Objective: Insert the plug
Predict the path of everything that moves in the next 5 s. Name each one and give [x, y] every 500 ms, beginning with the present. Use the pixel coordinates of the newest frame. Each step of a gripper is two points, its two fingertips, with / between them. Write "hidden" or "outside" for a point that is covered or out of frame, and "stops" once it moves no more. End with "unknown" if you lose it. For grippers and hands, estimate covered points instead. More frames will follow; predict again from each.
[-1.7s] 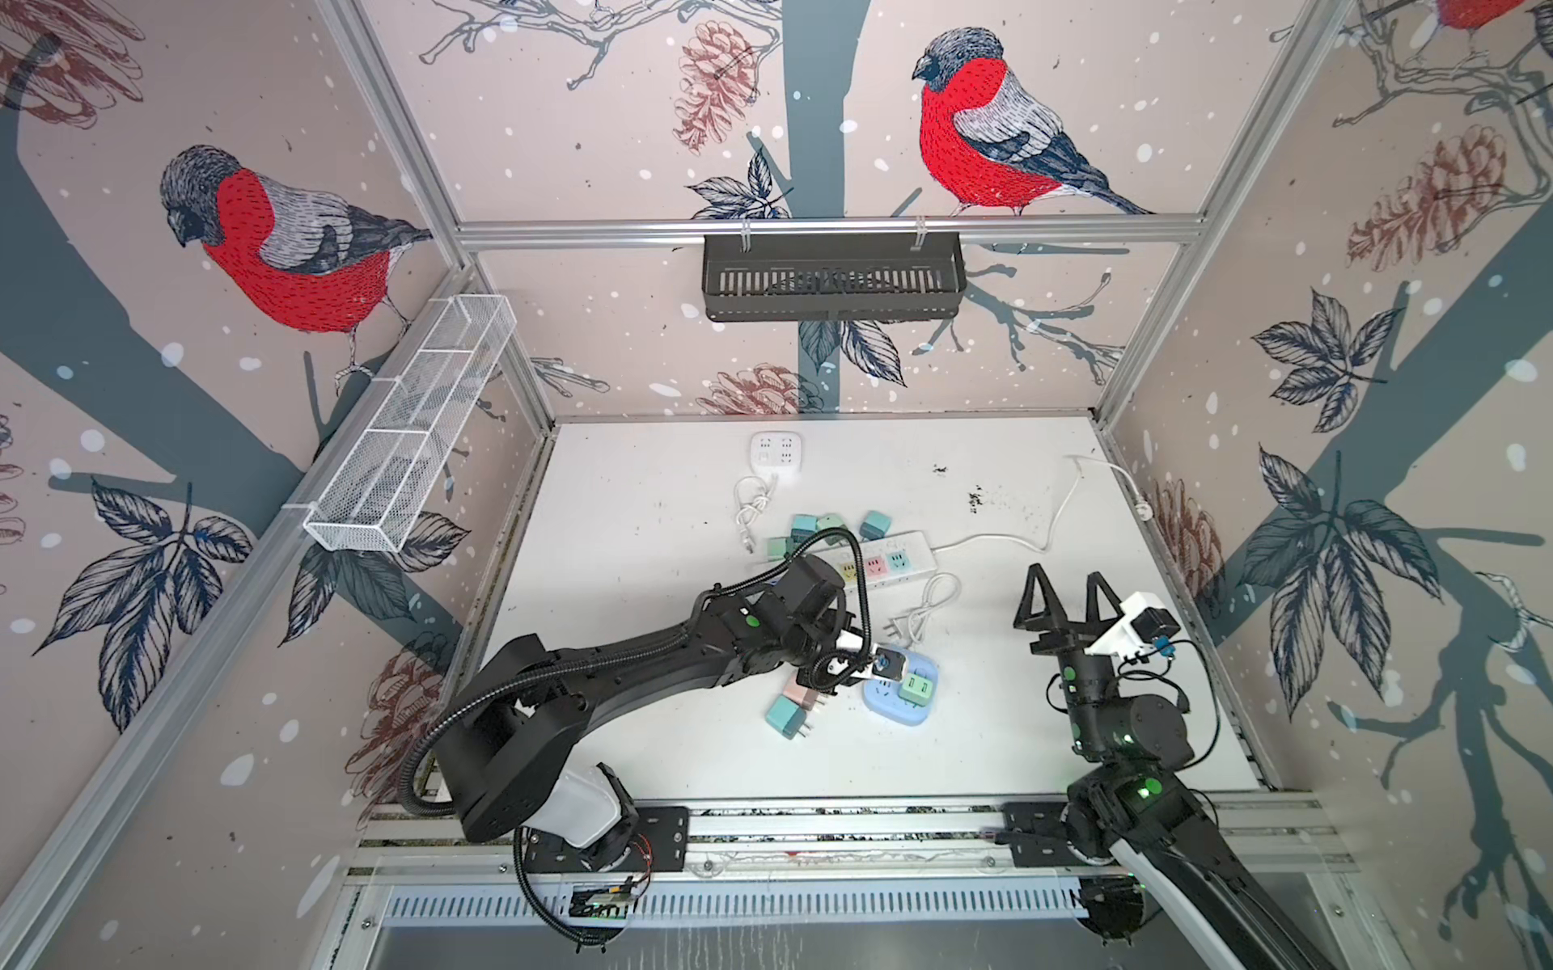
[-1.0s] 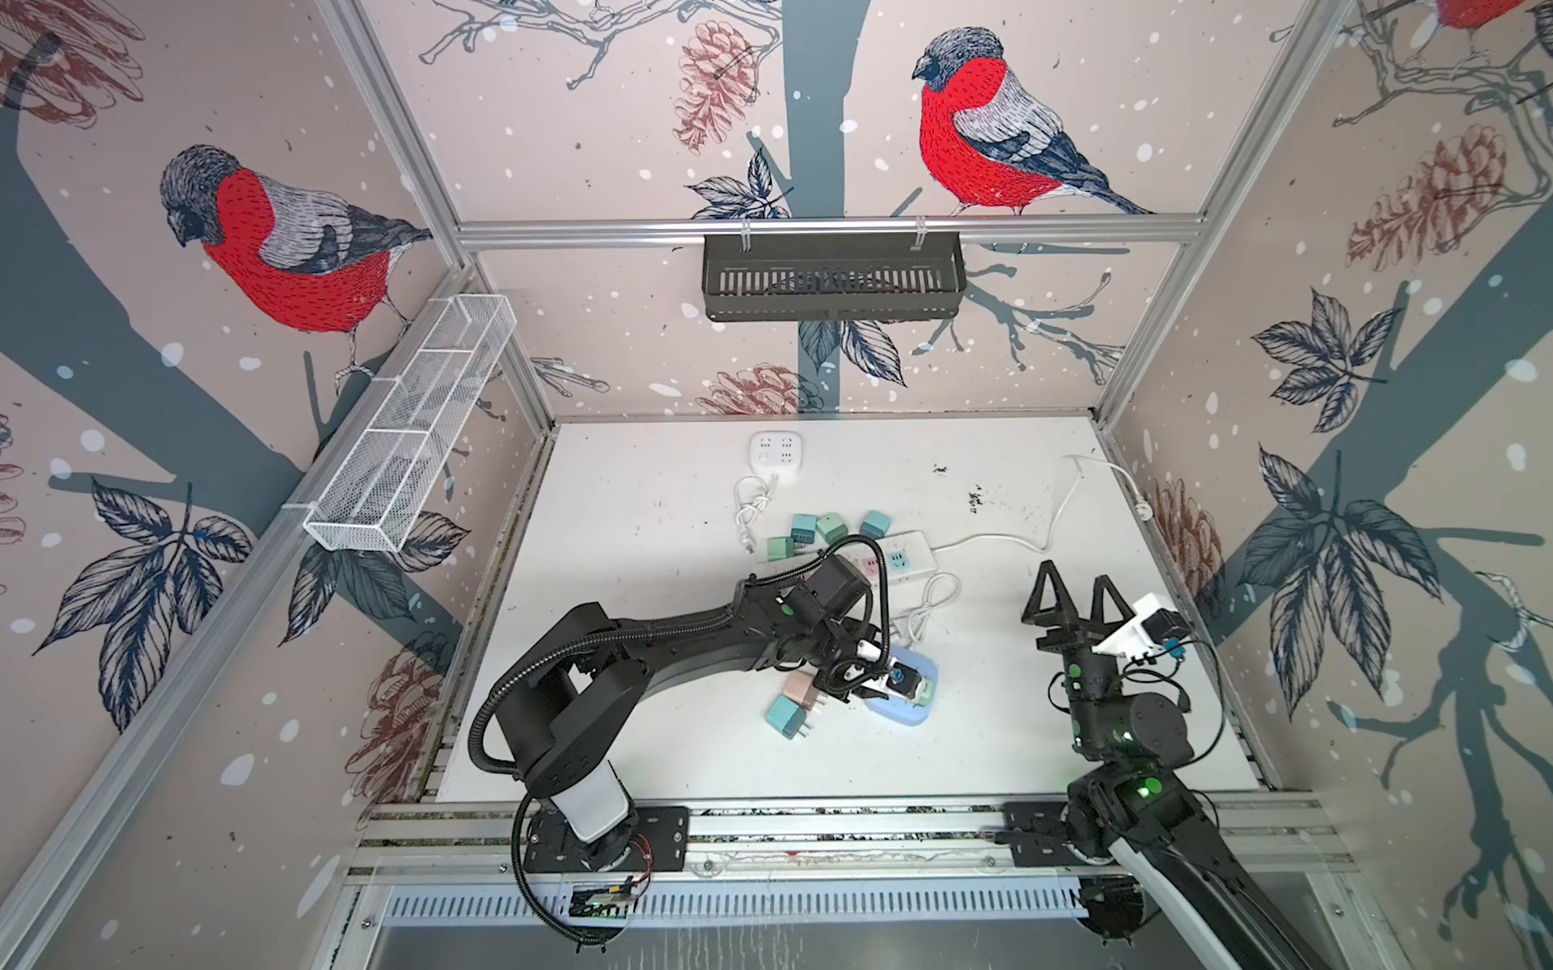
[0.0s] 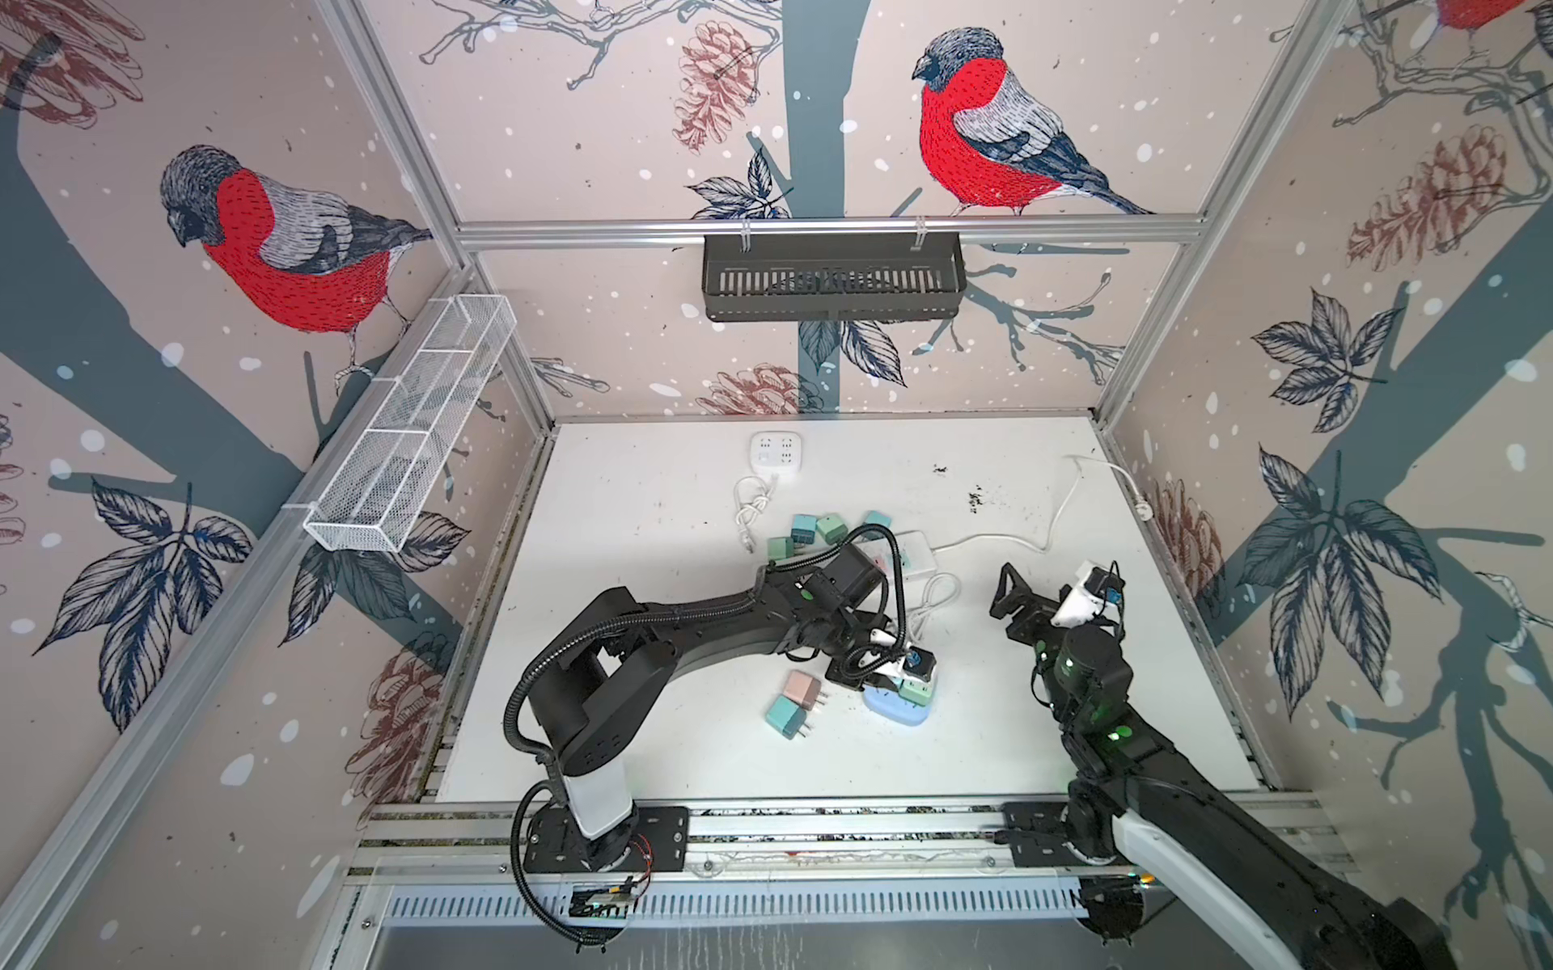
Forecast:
blue square socket block: [900, 689] [900, 689] [898, 687] [921, 695] [953, 705] [972, 709] stops
green plug: [917, 686] [917, 686] [915, 684] [938, 692] [972, 703] [991, 708] stops
teal plug: hidden hidden [888, 672] [913, 680] [946, 690] [963, 696] stops
robot's left gripper: [903, 670]/[896, 688] [901, 672]/[895, 690] [899, 670]/[893, 687] [922, 679]/[917, 697] [951, 696]/[948, 715] [971, 697]/[970, 715] [977, 627]/[980, 701] [755, 502]/[813, 536] [674, 505]/[728, 474] [675, 533]/[720, 492] [670, 541]/[711, 498]
robot's right gripper: [1007, 566]/[1062, 587] [1002, 569]/[1057, 588] [1005, 572]/[1060, 589] [1017, 570]/[1071, 592] [1027, 569]/[1079, 595] [1044, 570]/[1093, 603] [1056, 572]/[1103, 610] [1024, 568]/[1070, 598] [951, 539]/[996, 554] [917, 519]/[949, 529] [922, 534]/[957, 548]

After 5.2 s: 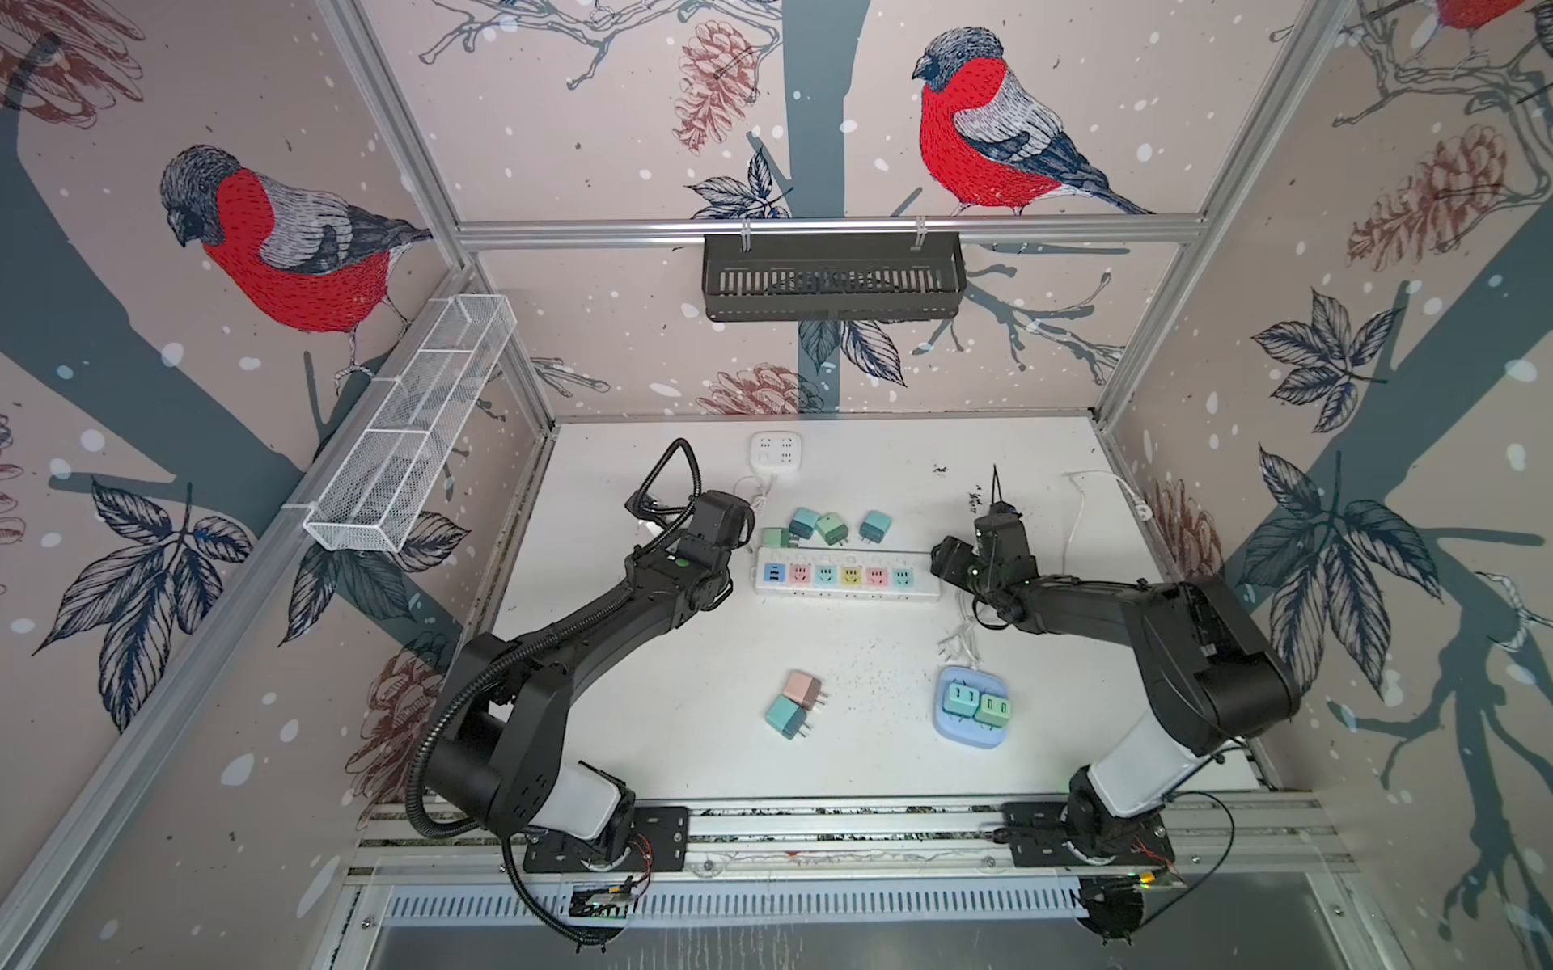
teal plug: [874, 524] hidden hidden hidden hidden hidden hidden [944, 554] [925, 582] [919, 615] [936, 612]
robot's left gripper: [670, 551]/[710, 507] [691, 549]/[730, 507] [673, 496]/[729, 470] [655, 496]/[715, 474] [652, 494]/[713, 472] [665, 492]/[725, 472] [691, 489]/[750, 476] [717, 482]/[772, 469] [763, 487]/[816, 504] [817, 501]/[858, 541] [871, 539]/[899, 590]
robot's right gripper: [932, 552]/[967, 568] [926, 531]/[964, 548] [869, 515]/[908, 523] [850, 517]/[887, 524] [855, 517]/[879, 521] [857, 515]/[880, 518] [886, 511]/[913, 512] [933, 538]/[960, 535] [898, 592]/[921, 572] [903, 614]/[925, 590] [920, 611]/[945, 589]

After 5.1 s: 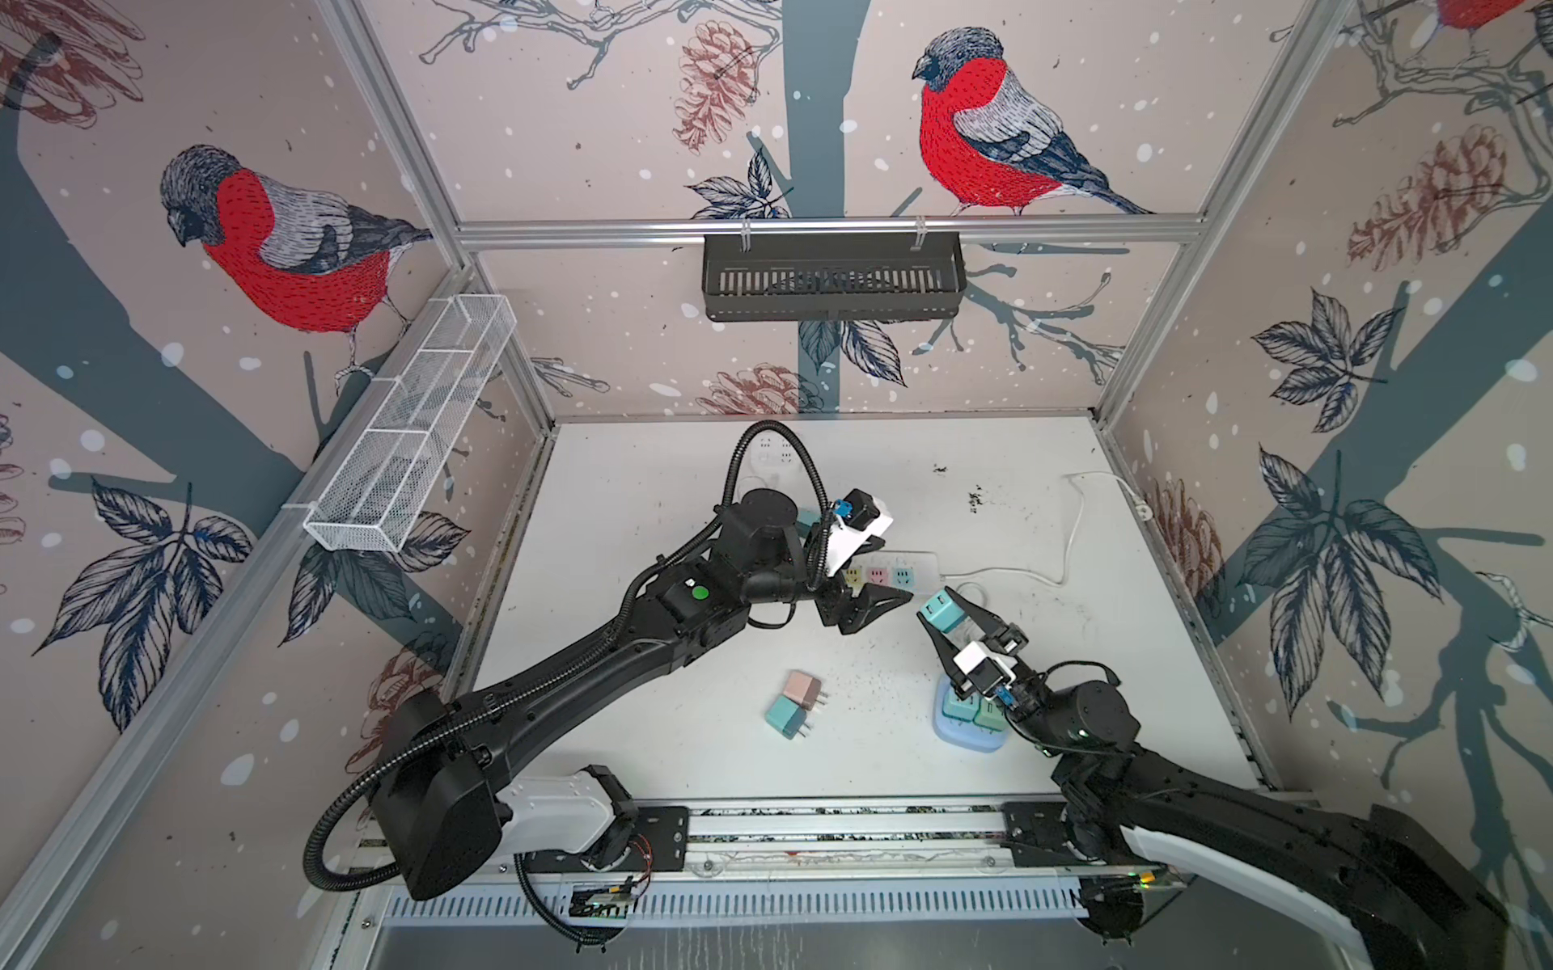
teal plug: [939, 611] [936, 610] [934, 609] hidden [876, 555] [842, 550] [854, 548] hidden hidden hidden hidden
robot's left gripper: [885, 545]/[910, 597] [913, 568]/[934, 617] [931, 583]/[949, 624] [941, 597]/[948, 613] [885, 551]/[896, 564] [836, 544]/[848, 559] [865, 537]/[873, 554] [894, 539]/[898, 556] [903, 555]/[906, 571] [913, 544]/[914, 561] [914, 547]/[915, 563]
robot's right gripper: [919, 613]/[944, 589] [912, 616]/[935, 592] [905, 615]/[928, 590] [907, 611]/[930, 587] [896, 625]/[949, 569] [960, 579]/[1029, 557] [1024, 566]/[1085, 583] [1028, 564]/[1084, 585] [1012, 560]/[1068, 581] stops

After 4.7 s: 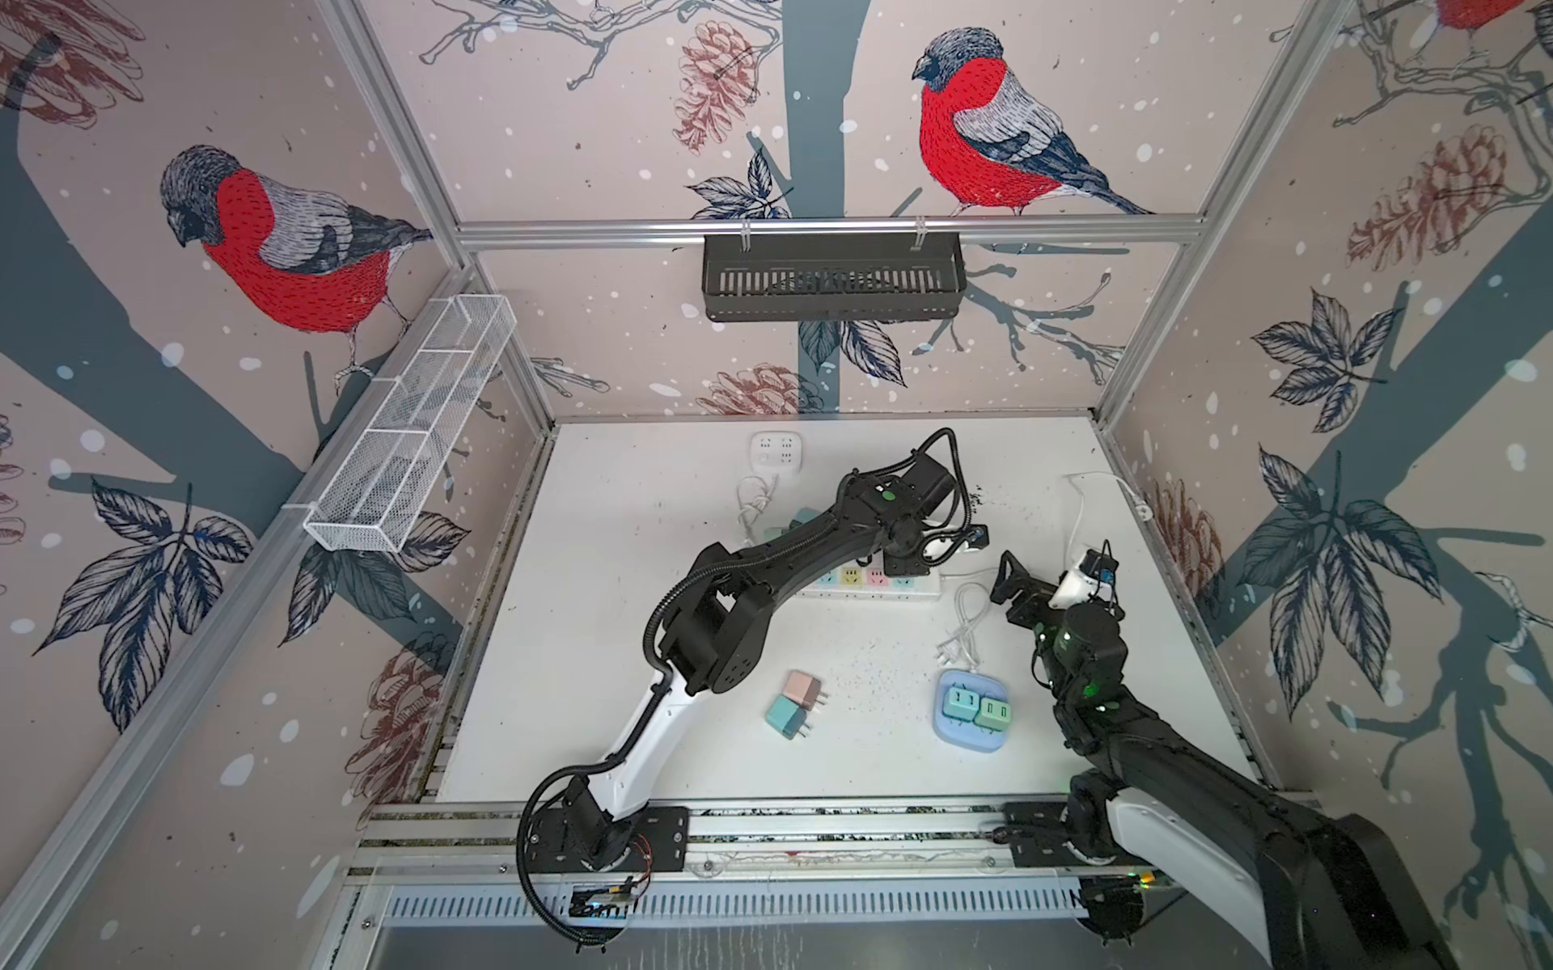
robot's left gripper: [917, 547]/[918, 563] [914, 552]/[915, 568] [913, 555]/[914, 571] [912, 557]/[913, 573] [913, 563]/[914, 579] [912, 559]/[913, 575] [912, 557]/[913, 572] [911, 578]/[911, 593] [912, 570]/[913, 584] [918, 529]/[925, 584] [862, 471]/[896, 527]

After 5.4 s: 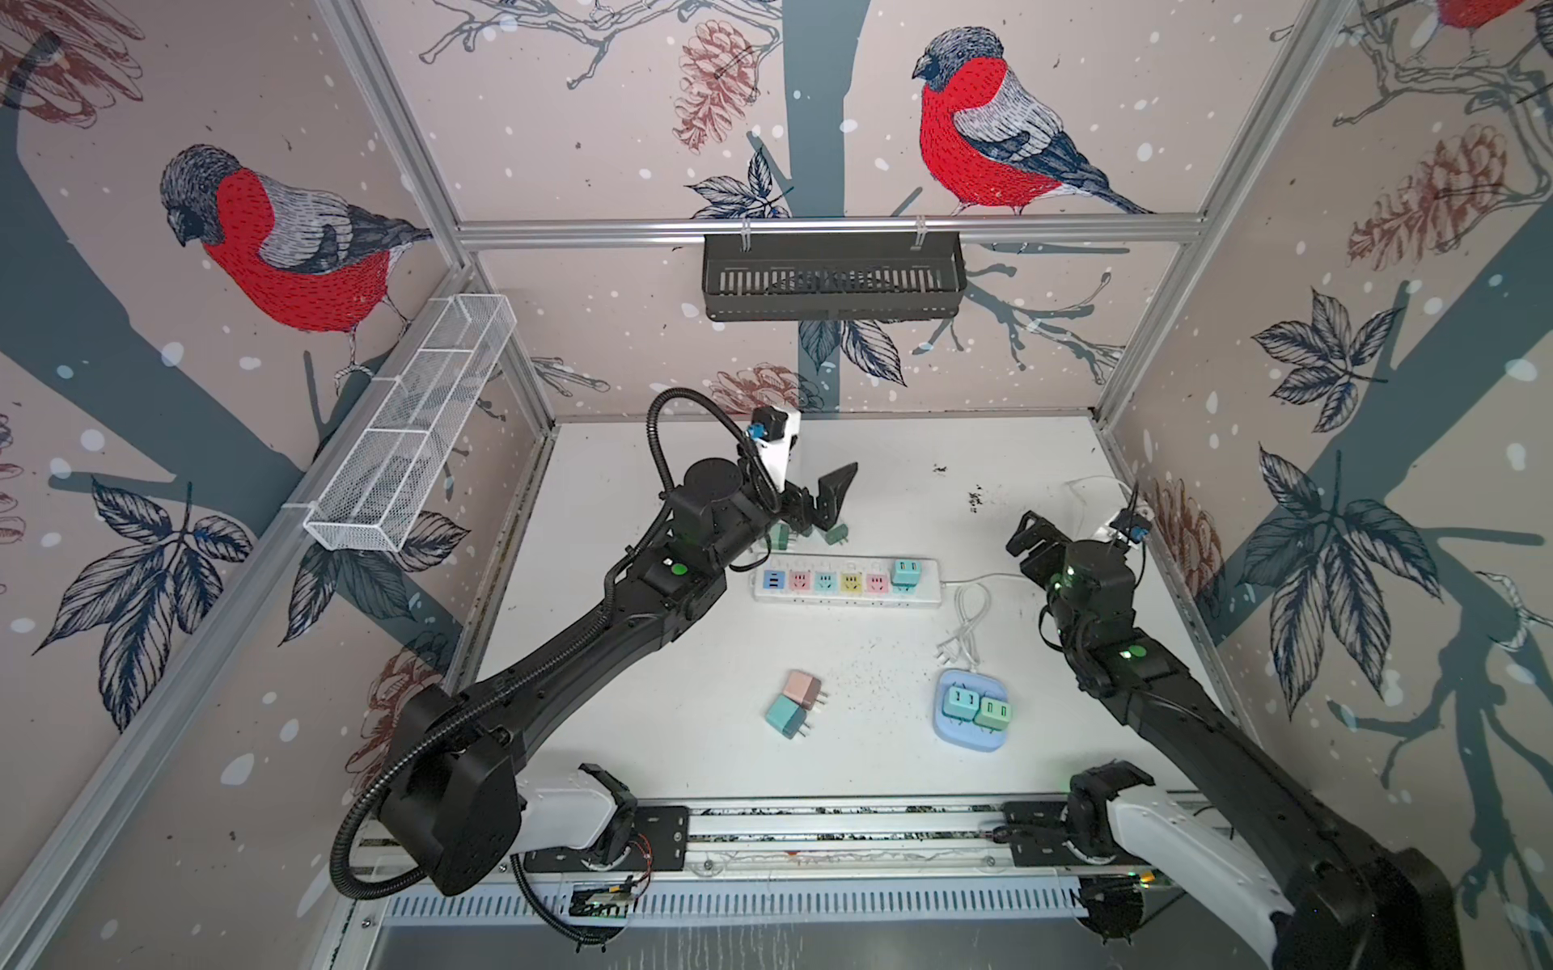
green plug: [832, 526] [832, 526] [832, 526] [832, 526] [832, 526] hidden hidden [869, 524] [920, 529] [944, 548] [944, 572]
robot's left gripper: [795, 436]/[853, 464] [636, 480]/[700, 453] [636, 458]/[695, 435] [657, 461]/[713, 441] [660, 460]/[716, 440] [661, 459]/[716, 440] [672, 456]/[728, 443] [701, 455]/[753, 454] [758, 453]/[805, 472] [844, 482]/[879, 519] [890, 515]/[915, 556]
robot's right gripper: [1027, 515]/[1076, 553] [959, 522]/[1012, 534] [859, 493]/[911, 495] [813, 513]/[855, 506] [812, 533]/[843, 526] [818, 531]/[840, 526] [816, 520]/[839, 515] [850, 517]/[875, 511] [901, 532]/[928, 524] [923, 552]/[951, 538] [926, 578]/[952, 558]

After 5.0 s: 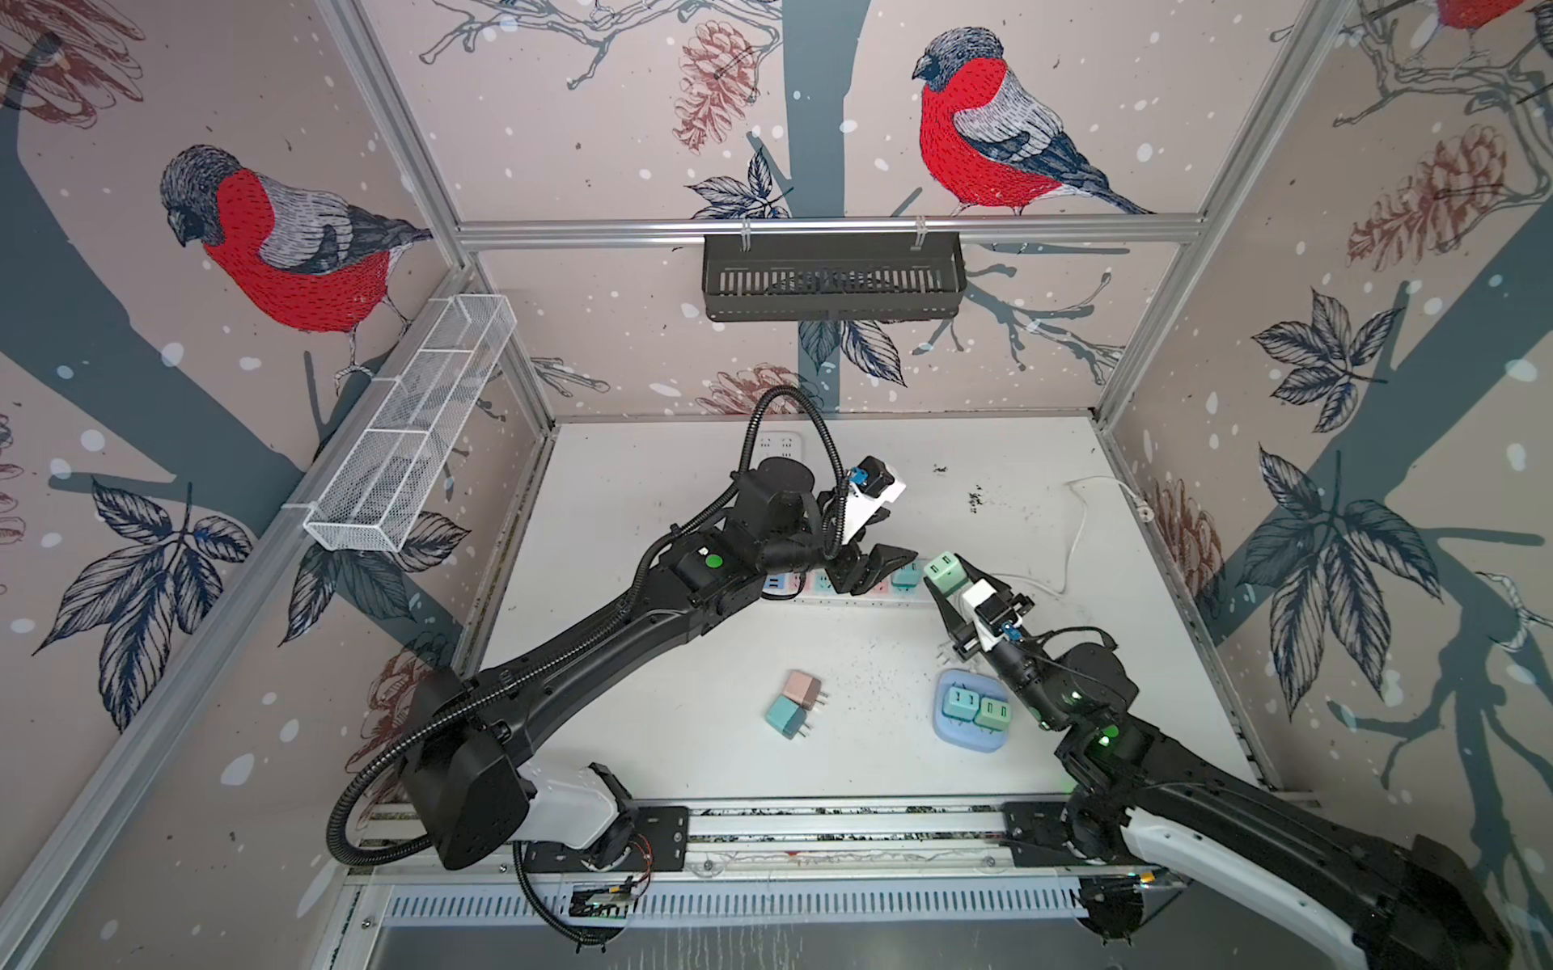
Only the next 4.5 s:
green plug: [944, 572] [941, 571] [939, 568] [923, 554] [872, 537] hidden hidden hidden hidden hidden
robot's left gripper: [890, 515]/[915, 556] [918, 541]/[938, 579] [938, 560]/[947, 576] [922, 548]/[933, 565] [865, 526]/[877, 543] [857, 557]/[863, 577] [864, 551]/[870, 569] [863, 562]/[866, 579] [878, 564]/[880, 580] [881, 566]/[883, 582]
robot's right gripper: [926, 578]/[952, 558] [914, 583]/[939, 560] [920, 578]/[946, 557] [907, 591]/[968, 542] [926, 578]/[990, 540] [957, 555]/[1020, 541] [962, 547]/[1025, 537] stops

